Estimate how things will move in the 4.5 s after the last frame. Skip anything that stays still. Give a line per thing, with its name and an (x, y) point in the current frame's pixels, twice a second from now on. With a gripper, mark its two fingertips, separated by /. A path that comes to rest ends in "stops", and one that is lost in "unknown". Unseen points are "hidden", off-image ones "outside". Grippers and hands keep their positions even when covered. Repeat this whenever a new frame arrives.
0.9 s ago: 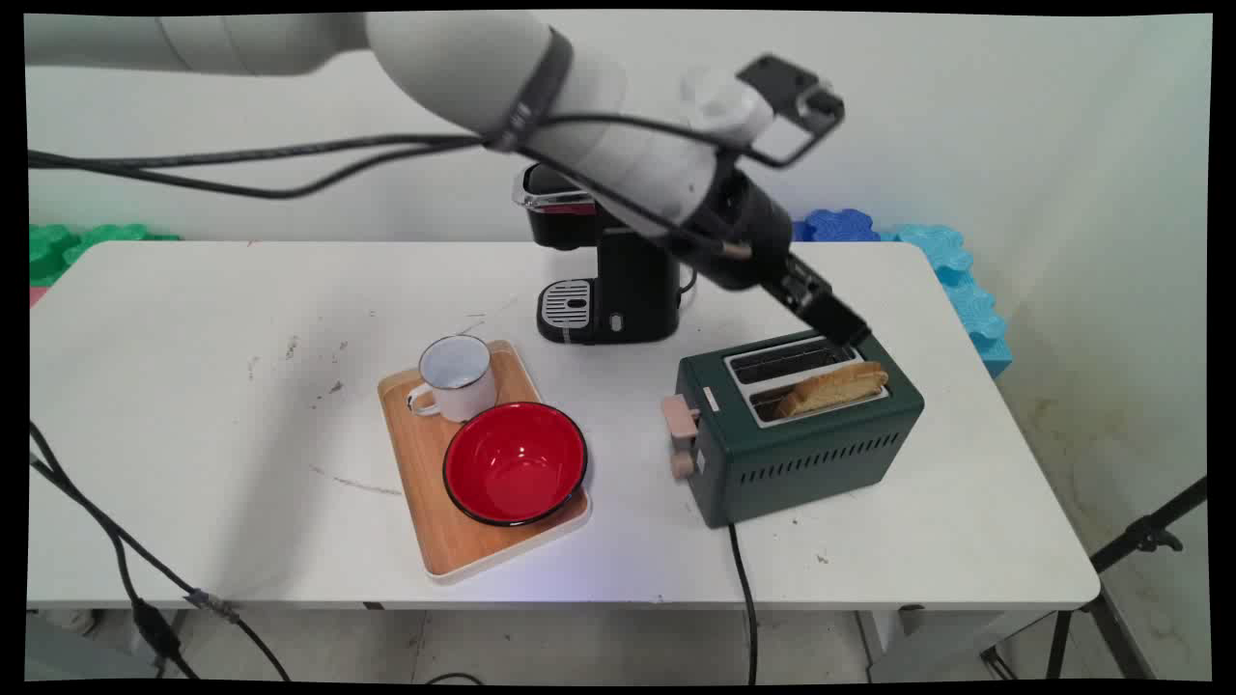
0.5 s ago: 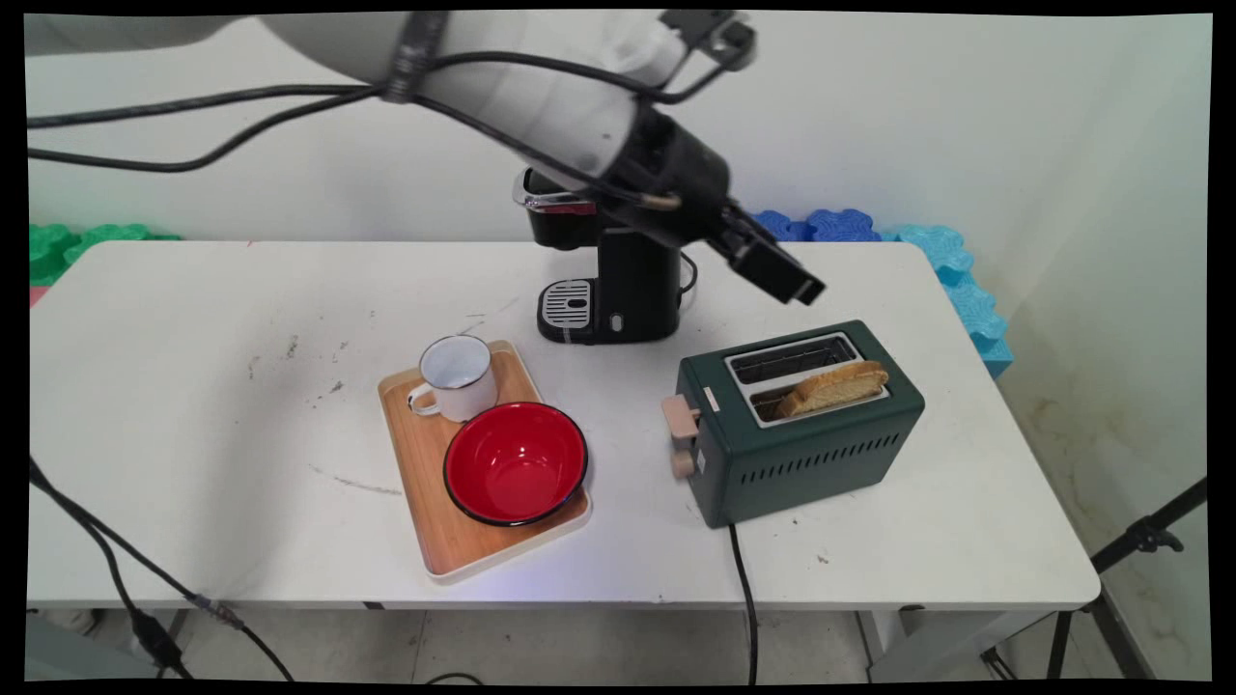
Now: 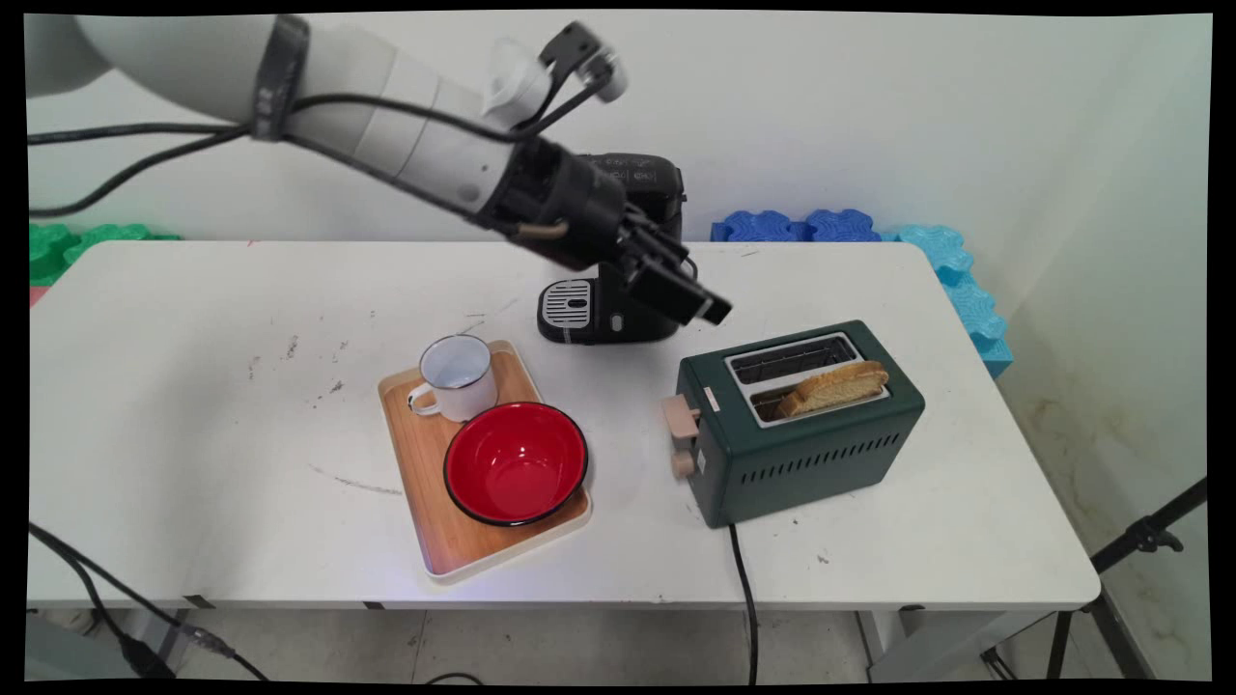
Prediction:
pink toaster lever: (680, 415) (680, 415) (680, 415) (680, 415) (680, 415) (680, 418) (680, 426) (680, 437) (679, 444) (678, 450)
black robot gripper: (717, 320)/(726, 307) (682, 345)/(692, 333) (653, 369)/(662, 357) (661, 393)/(671, 382) (666, 413)/(676, 402) (675, 415)/(684, 404) (682, 420)/(692, 409) (684, 431)/(693, 419) (682, 438)/(691, 426) (680, 444)/(689, 432)

